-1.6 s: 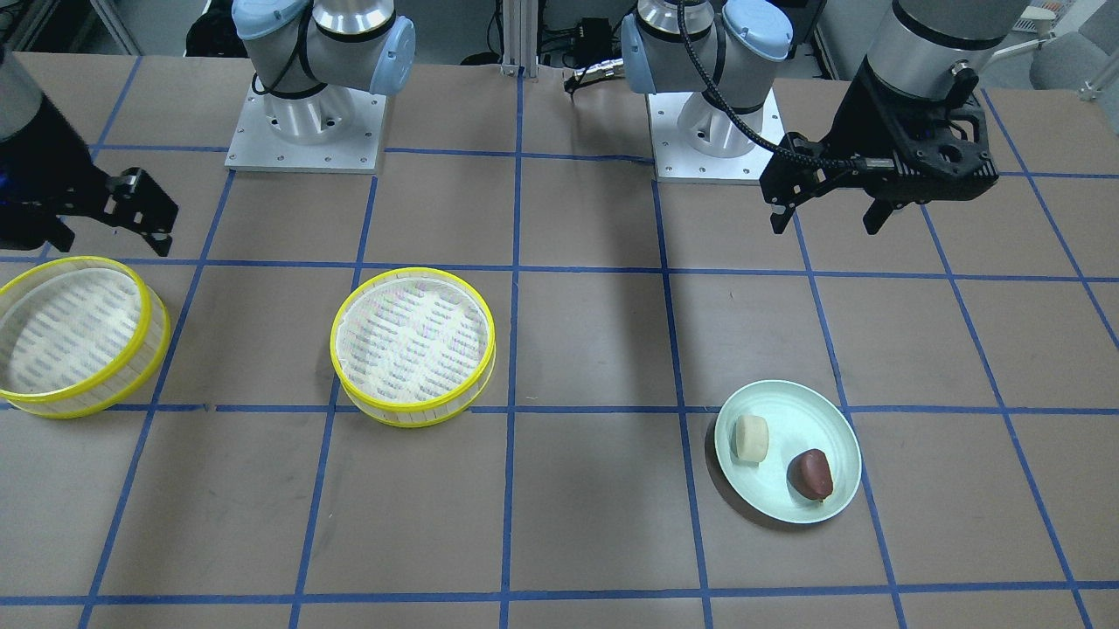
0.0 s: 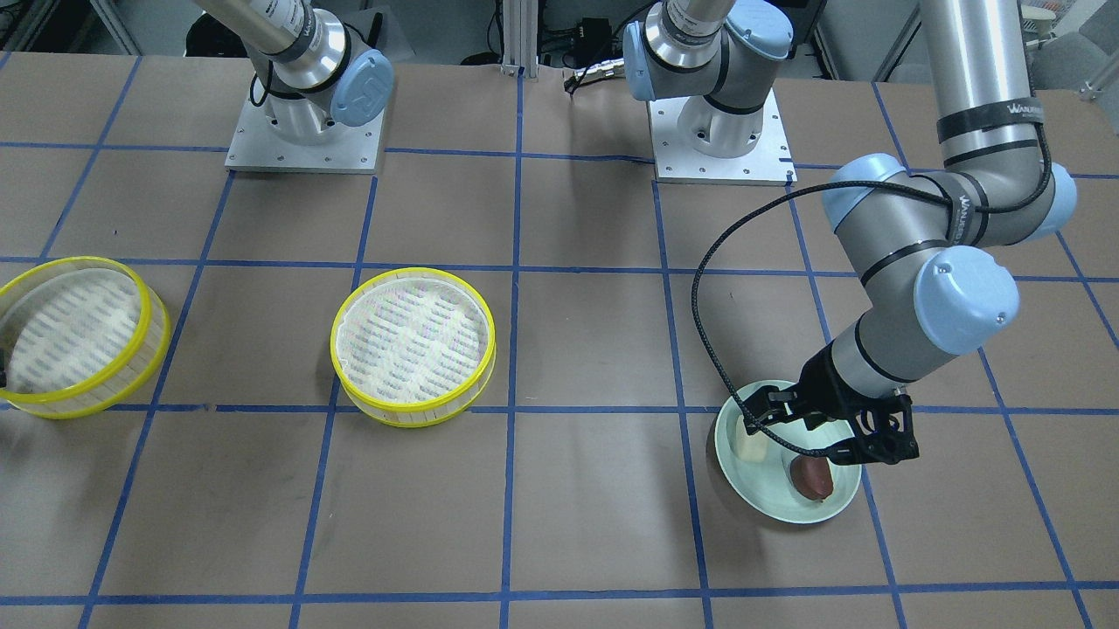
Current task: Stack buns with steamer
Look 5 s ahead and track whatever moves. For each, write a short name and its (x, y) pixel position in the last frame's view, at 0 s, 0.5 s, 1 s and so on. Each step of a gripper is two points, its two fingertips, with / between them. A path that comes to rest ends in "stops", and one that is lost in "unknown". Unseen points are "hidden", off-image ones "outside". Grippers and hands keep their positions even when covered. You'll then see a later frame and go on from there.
yellow-rimmed steamer tray: (77, 335) (89, 334) (102, 333) (123, 332) (190, 330) (235, 326) (255, 321) (269, 318) (279, 319) (292, 321) (305, 323)
white bun: (752, 439) (757, 444) (762, 450) (750, 451) (655, 433) (571, 399) (498, 349) (456, 319) (455, 326) (458, 340) (461, 355)
robot's left gripper: (804, 423)/(747, 428) (781, 438)/(735, 442) (769, 438)/(733, 441) (766, 450)/(759, 450) (687, 437)/(681, 438) (542, 386)/(538, 387) (470, 334)/(466, 335) (455, 315)/(448, 315) (472, 313)/(426, 316) (487, 317)/(423, 318) (513, 334)/(448, 337)
robot's right gripper: (2, 383)/outside outside outside (33, 351)/(25, 353) (107, 338)/(99, 338) (154, 325)/(146, 325) (172, 319)/(164, 319) (186, 317)/(179, 317) (192, 317)/(185, 317) (206, 321)/(199, 321) (219, 322)/(212, 322)

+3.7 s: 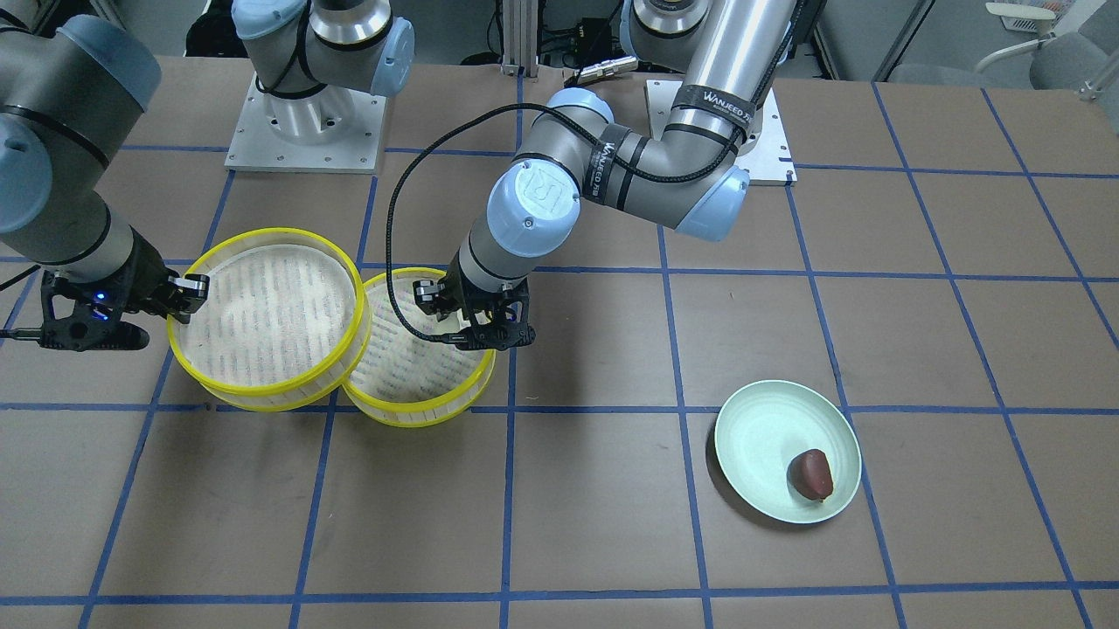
yellow-rimmed steamer tray: (271, 318) (284, 320) (297, 322) (313, 323) (358, 329) (398, 333) (403, 331) (409, 329) stops
white bun: (453, 316) (456, 331) (459, 346) (462, 358) hidden hidden hidden hidden hidden hidden hidden
brown bun: (811, 474) (811, 474) (811, 474) (811, 474) (811, 474) (811, 474) (811, 474) (811, 474) (824, 476) (839, 481) (808, 467)
robot's left gripper: (457, 314)/(443, 315) (481, 312)/(419, 315) (491, 320)/(427, 321) (545, 354)/(479, 359) (715, 408)/(643, 412) (832, 434)/(758, 430) (862, 453)/(792, 445) (833, 467)/(773, 460) (822, 471)/(801, 469) (844, 472)/(833, 471) (810, 452)/(803, 453)
robot's right gripper: (188, 317)/(181, 317) (195, 318)/(188, 318) (211, 322)/(204, 322) (232, 322)/(224, 322) (290, 324)/(282, 324) (320, 334)/(313, 334) (333, 336)/(326, 336) (329, 335)/(322, 335) stops

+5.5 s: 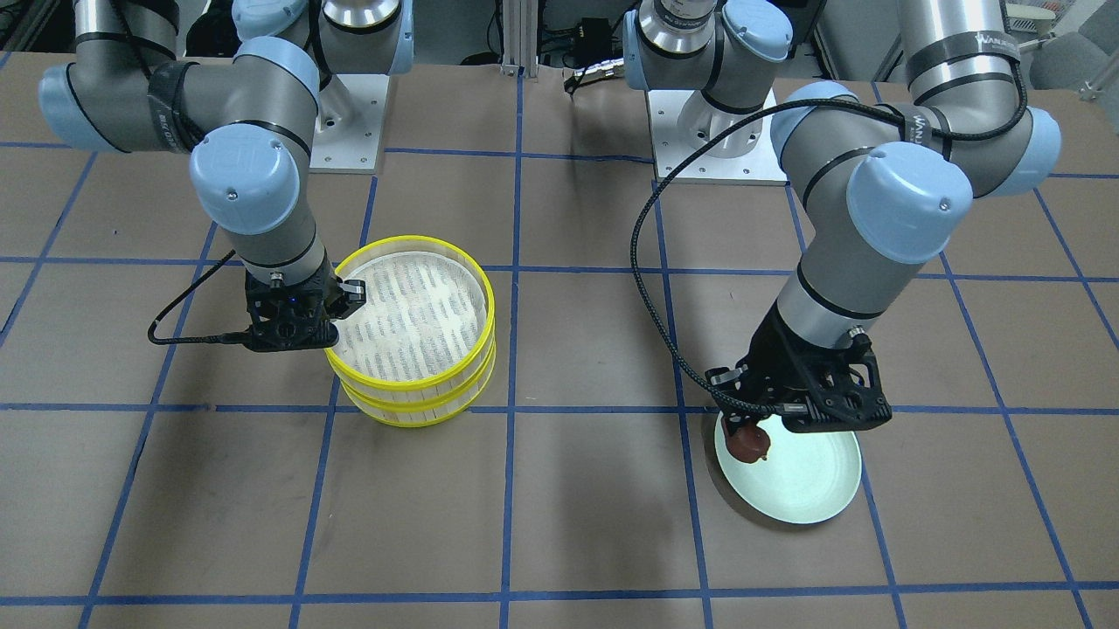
brown bun: (748, 442) (632, 397) (502, 332) (490, 315) (478, 298) (457, 286) (394, 291) (377, 291) stops
robot's left gripper: (739, 429)/(732, 429) (627, 388)/(620, 389) (496, 322)/(490, 323) (455, 290)/(449, 290) (459, 281)/(430, 284) (477, 276)/(415, 282) (489, 283)/(425, 291) (618, 314)/(544, 318) (779, 296)/(698, 306) (870, 248)/(787, 257) (858, 232)/(776, 240)
robot's right gripper: (328, 325)/(321, 325) (330, 325)/(323, 326) (334, 324)/(318, 325) (354, 322)/(288, 327) (338, 315)/(259, 318) (316, 248)/(223, 244) (308, 224)/(211, 221) (307, 222)/(209, 220) stops

